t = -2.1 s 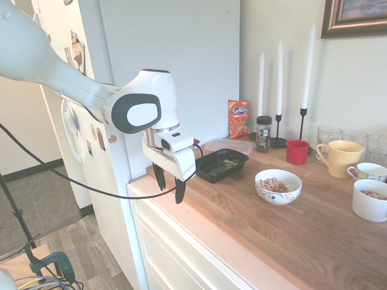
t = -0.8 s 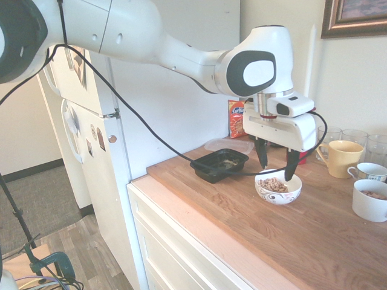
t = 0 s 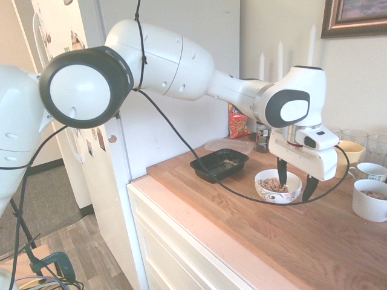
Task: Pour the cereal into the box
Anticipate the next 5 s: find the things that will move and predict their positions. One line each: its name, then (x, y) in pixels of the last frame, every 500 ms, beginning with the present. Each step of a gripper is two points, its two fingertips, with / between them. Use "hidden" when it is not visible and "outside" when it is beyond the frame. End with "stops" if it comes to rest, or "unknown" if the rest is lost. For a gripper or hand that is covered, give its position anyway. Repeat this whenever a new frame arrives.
white patterned bowl: (278, 187) (278, 187) (278, 187) (278, 187) (278, 187) (276, 183) (266, 164) (247, 144) (236, 142) (235, 142) (232, 140)
cereal pieces: (273, 187) (273, 187) (273, 187) (273, 187) (273, 187) (272, 183) (263, 165) (245, 146) (234, 145) (234, 146) (231, 147)
robot gripper: (283, 186)/(304, 202) (282, 195)/(301, 211) (282, 198)/(298, 215) (284, 202)/(292, 211) (284, 202)/(288, 207) (285, 194)/(289, 199) (279, 170)/(283, 175) (259, 144)/(264, 148) (244, 136)/(250, 140) (242, 133)/(248, 135) (236, 130)/(242, 130)

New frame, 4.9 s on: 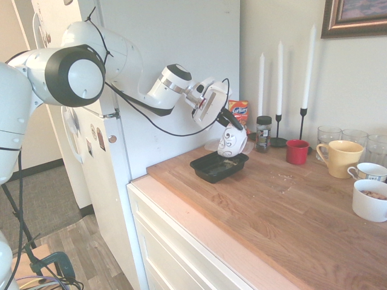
white patterned bowl: (232, 140) (233, 142) (233, 144) (233, 144) (232, 144) (234, 144) (236, 141) (235, 141) (240, 142) (245, 143) (252, 146)
cereal pieces: (232, 145) (228, 154) (220, 166) stops
robot gripper: (236, 129)/(242, 130) (235, 131)/(241, 130) (235, 133)/(241, 130) (233, 132)/(239, 129) (232, 132)/(237, 129) (233, 130)/(239, 127) (233, 127)/(239, 123) (232, 127)/(238, 123) (241, 132)/(246, 131) (252, 139)/(257, 140) (264, 147)/(268, 151)

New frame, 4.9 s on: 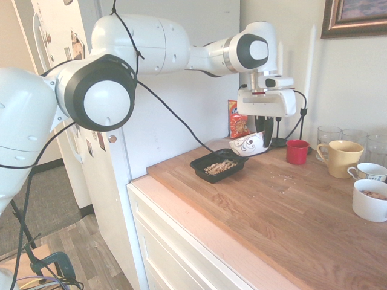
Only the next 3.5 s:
white patterned bowl: (249, 144) (264, 152) (277, 168) (291, 186) (295, 190) stops
robot gripper: (261, 144)/(266, 147) (273, 160)/(276, 166) (285, 178)/(288, 184) (298, 198)/(302, 205) (301, 201)/(307, 209) (302, 195)/(314, 205) (303, 189)/(322, 202) (303, 185)/(326, 199)

